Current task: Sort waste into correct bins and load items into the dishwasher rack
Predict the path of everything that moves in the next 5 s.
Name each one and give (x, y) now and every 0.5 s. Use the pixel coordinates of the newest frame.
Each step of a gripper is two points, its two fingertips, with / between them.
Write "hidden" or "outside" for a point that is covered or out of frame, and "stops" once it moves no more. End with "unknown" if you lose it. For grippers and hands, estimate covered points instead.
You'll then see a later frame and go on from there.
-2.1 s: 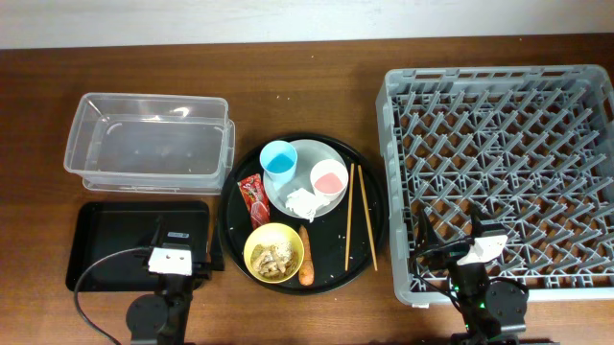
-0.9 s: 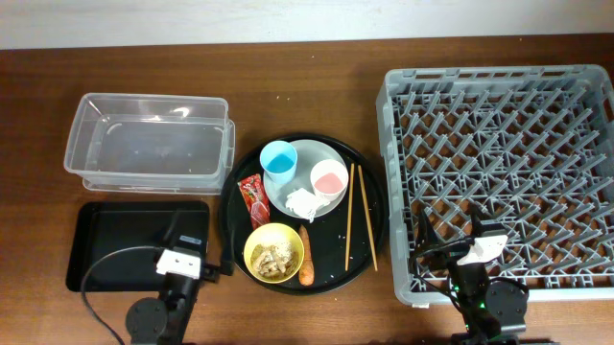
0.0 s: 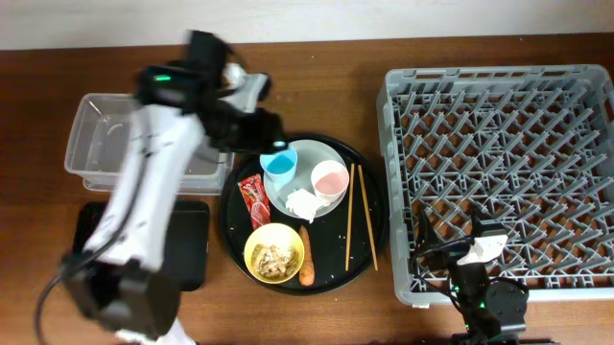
blue cup: (278, 163) (278, 166) (278, 168) (273, 149) (260, 100) (295, 99) (337, 115) (350, 123) (358, 127) (363, 127) (383, 133)
robot's left gripper: (255, 145)/(286, 146) (289, 152)/(298, 153) (290, 157)/(303, 159) (290, 163)/(290, 163) (263, 91)/(263, 91) (292, 96)/(292, 96) (337, 115)/(337, 115) (353, 125)/(353, 125) (358, 128)/(358, 128) (354, 129)/(359, 132) (321, 113)/(327, 115)
robot's right gripper: (424, 211)/(471, 207) (424, 211)/(471, 207) (424, 211)/(471, 207) (424, 211)/(471, 207) (397, 229)/(429, 207) (372, 181)/(392, 166) (363, 172)/(361, 144) (363, 160)/(366, 128) (361, 153)/(363, 125) (362, 151)/(363, 129) (380, 132)/(393, 130)

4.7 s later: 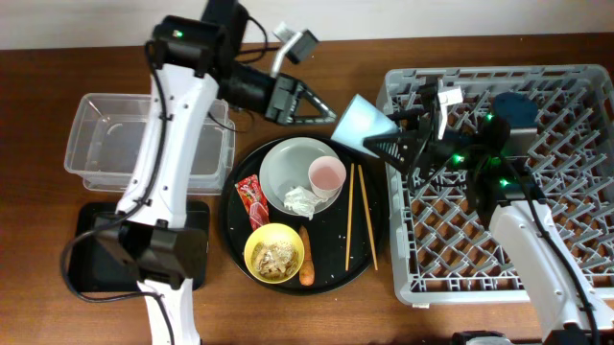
blue cup: (366, 127) (394, 137) (451, 183) (446, 233) (437, 239) (429, 245) stops
pink cup: (327, 176) (327, 176) (327, 176) (327, 176) (327, 176) (327, 176) (327, 176) (327, 176) (334, 169) (341, 144) (361, 147)
crumpled white napkin: (301, 201) (301, 201) (301, 201) (301, 201) (301, 201) (301, 201) (301, 201) (301, 201) (315, 210) stops
grey plate: (301, 176) (301, 176) (301, 176) (301, 176) (301, 176) (301, 176) (301, 176) (301, 176) (318, 185) stops
robot's left gripper: (330, 115)/(335, 117) (319, 114)/(326, 116) (317, 119)/(325, 122) (318, 121)/(327, 125) (318, 121)/(327, 125) (307, 130)/(323, 135) (289, 158)/(309, 162) (305, 171)/(324, 175) (315, 174)/(315, 174) (305, 130)/(305, 130) (356, 152)/(356, 152)
robot's right gripper: (367, 141)/(372, 126) (395, 142)/(413, 145) (444, 186)/(470, 190) (437, 230)/(461, 234) (424, 230)/(466, 238) (429, 209)/(480, 216) (431, 208)/(482, 215) (431, 208)/(482, 215) (432, 205)/(483, 211) (384, 194)/(409, 169) (378, 185)/(395, 151)

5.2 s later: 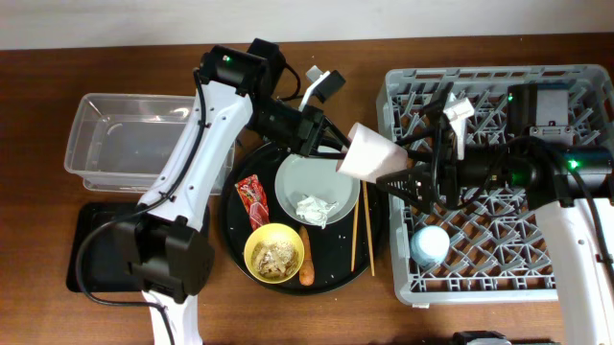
pink cup: (372, 155) (372, 155) (367, 154) (368, 154) (417, 160) (436, 176) (426, 190) (418, 190) hidden (419, 186) hidden
wooden chopstick: (368, 222) (368, 222) (368, 222) (368, 222) (368, 222) (368, 222) (368, 222) (368, 222) (368, 222) (368, 219) (364, 201)
robot's left gripper: (358, 154)/(358, 154) (358, 153)/(358, 153) (355, 155)/(358, 155) (338, 136)/(343, 137) (313, 134)/(319, 134) (310, 136)/(317, 136) (309, 136)/(316, 136) (295, 133)/(302, 133) (231, 135)/(249, 134) (232, 135)/(258, 134) (233, 134)/(258, 133)
robot's right gripper: (378, 183)/(392, 149) (375, 181)/(385, 156) (375, 178)/(382, 157) (376, 176)/(386, 156) (421, 175)/(445, 171) (433, 184)/(458, 183) (423, 187)/(449, 187) (413, 177)/(455, 178) (353, 209)/(382, 204) (357, 217)/(371, 215) (368, 221)/(369, 221)

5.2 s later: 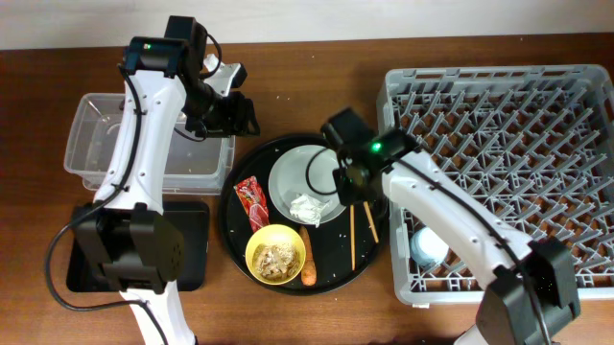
wooden chopstick: (363, 194) (468, 136) (458, 166) stops
wooden chopstick: (352, 217) (352, 217) (352, 217) (352, 217) (355, 211) (358, 206) (408, 178) (458, 150) (461, 148) (445, 156) (441, 157)
crumpled white napkin: (308, 209) (308, 209) (308, 209) (308, 209) (307, 209) (305, 209) (303, 208) (301, 207) (300, 207) (302, 210) (255, 188)
robot's left gripper: (233, 134)/(259, 133) (294, 155)/(324, 161) (281, 159)/(325, 165) (264, 158)/(307, 161) (234, 155)/(278, 153) (234, 155)/(278, 153) (234, 156)/(278, 155) (272, 160)/(315, 163) (277, 177)/(319, 180) (292, 196)/(322, 201) (294, 161)/(294, 161)
robot's right gripper: (360, 187)/(361, 187) (464, 139)/(465, 139) (455, 148)/(473, 148) (392, 167)/(411, 167) (349, 223)/(368, 220) (354, 224)/(361, 223) (354, 196)/(354, 196) (473, 156)/(474, 156) (470, 160)/(480, 161) (460, 160)/(489, 162) (457, 161)/(488, 163)

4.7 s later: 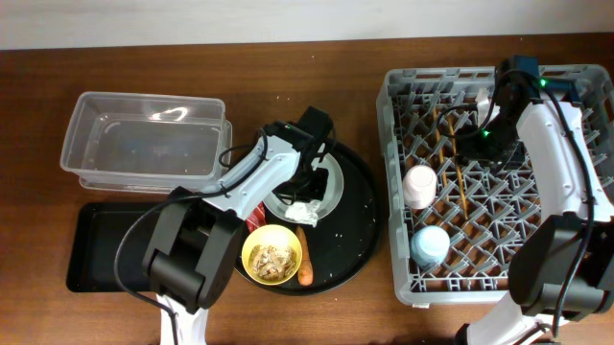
crumpled white napkin: (303, 212) (222, 172) (185, 160) (190, 166) hidden hidden (193, 162) (191, 167) stops
red snack wrapper: (249, 203) (249, 203) (249, 203) (249, 203) (249, 203) (249, 203) (256, 206) (257, 205) (256, 199) (253, 191) (251, 187)
clear plastic bin: (147, 142) (147, 142) (147, 142) (147, 142) (147, 142) (147, 142) (153, 128) (150, 135) stops
robot's left gripper: (307, 198)/(307, 198) (243, 134)/(243, 134) (165, 139)/(174, 134) (164, 168)/(185, 159) (205, 174)/(227, 170) (232, 206)/(251, 201) (249, 205)/(264, 202) (256, 202)/(256, 202) (227, 196)/(271, 187) (244, 212)/(264, 212) (246, 209)/(273, 209)

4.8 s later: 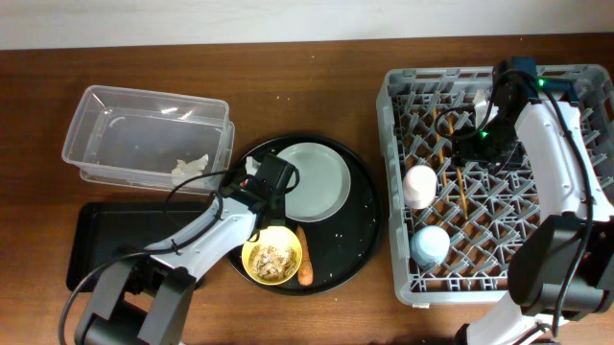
red snack wrapper: (251, 187) hidden hidden hidden hidden (128, 172) (128, 172) (128, 172) (128, 172) (128, 172) hidden
robot's left gripper: (250, 208)/(269, 208) (257, 209)/(263, 209) (235, 145)/(235, 145) (137, 133)/(138, 133) (120, 152)/(123, 149) (108, 156)/(116, 149) (198, 176)/(228, 163) (252, 214)/(276, 215) (212, 202)/(235, 199) (172, 206)/(215, 188) (164, 207)/(211, 188)
robot's right gripper: (453, 162)/(486, 164) (453, 162)/(486, 164) (453, 162)/(486, 164) (452, 161)/(485, 163) (452, 161)/(485, 163) (452, 161)/(485, 163) (437, 159)/(481, 164) (427, 160)/(469, 167) (346, 176)/(373, 172) (332, 172)/(354, 170) (346, 172)/(358, 172)

